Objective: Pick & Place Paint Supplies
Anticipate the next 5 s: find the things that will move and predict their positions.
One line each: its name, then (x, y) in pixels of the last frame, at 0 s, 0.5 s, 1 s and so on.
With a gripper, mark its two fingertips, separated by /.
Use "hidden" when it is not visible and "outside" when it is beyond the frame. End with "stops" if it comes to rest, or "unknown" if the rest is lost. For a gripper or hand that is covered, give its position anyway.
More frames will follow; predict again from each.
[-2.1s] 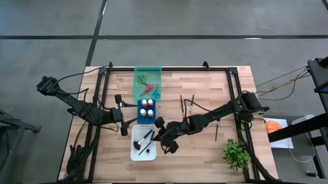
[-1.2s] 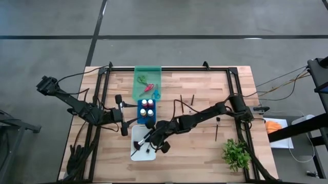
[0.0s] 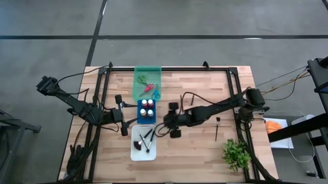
long black paintbrush: (182, 106) (182, 106) (182, 106) (179, 113) (174, 124) (169, 135) (158, 139) (147, 142) (138, 145) (138, 142) (144, 146)
robot's right gripper: (165, 123)/(164, 117) (177, 116)/(180, 112) (181, 115)/(185, 113) (182, 119)/(185, 116) (181, 118)/(181, 118) (176, 137)/(176, 137) (163, 139)/(163, 139) (150, 141)/(150, 141) (148, 135)/(148, 135) (149, 132)/(149, 132) (155, 133)/(152, 129)

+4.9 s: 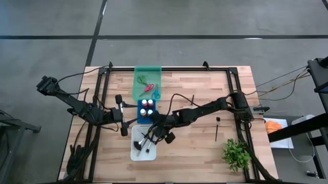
black brush with wide bristles: (217, 129) (217, 129) (217, 129) (217, 129) (217, 129) (210, 129) (194, 130) (178, 130) (169, 130) hidden (147, 139)
robot's right gripper: (154, 133)/(151, 129) (176, 133)/(174, 128) (208, 123)/(212, 119) (216, 121)/(220, 119) (217, 121)/(222, 121) (216, 121)/(220, 120) (211, 121)/(212, 121) (181, 126)/(182, 126) (153, 139)/(153, 138) (142, 152)/(142, 152) (141, 148)/(141, 147)

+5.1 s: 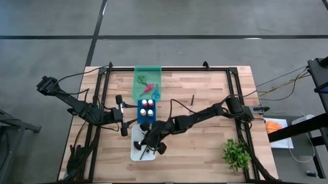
black and silver brush with tan tip: (192, 105) (192, 105) (192, 105) (192, 105) (192, 105) (192, 105) (192, 105) (192, 105) (189, 106) (180, 110) (167, 121)
robot's right gripper: (141, 145)/(141, 145) (142, 144)/(139, 141) (144, 147)/(141, 142) (170, 124)/(170, 119) (186, 114)/(190, 111) (185, 112)/(189, 111) (187, 113)/(191, 112) (186, 112)/(190, 111) (188, 112)/(188, 112) (186, 117)/(186, 117) (174, 127)/(174, 127)

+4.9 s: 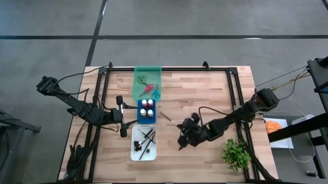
black and silver brush with tan tip: (169, 119) (156, 132) (150, 138) (144, 140) (143, 140) (142, 141) (146, 143) stops
robot's right gripper: (177, 125)/(177, 125) (165, 133)/(165, 133) (154, 142)/(154, 142) (154, 135)/(153, 135) (152, 135)/(152, 135) (150, 133)/(150, 133) (154, 135)/(151, 130) (170, 132)/(168, 125) (186, 123)/(186, 122) (192, 122)/(192, 122) (198, 113)/(198, 113)

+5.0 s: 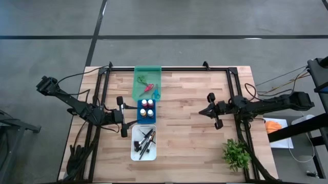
robot's left gripper: (140, 109)/(142, 120) (140, 108)/(142, 120) (140, 109)/(142, 120) (140, 107)/(142, 117) (134, 110)/(134, 111) stops
robot's right gripper: (198, 113)/(198, 113) (203, 112)/(203, 112) (206, 108)/(206, 108) (206, 109)/(206, 109) stops

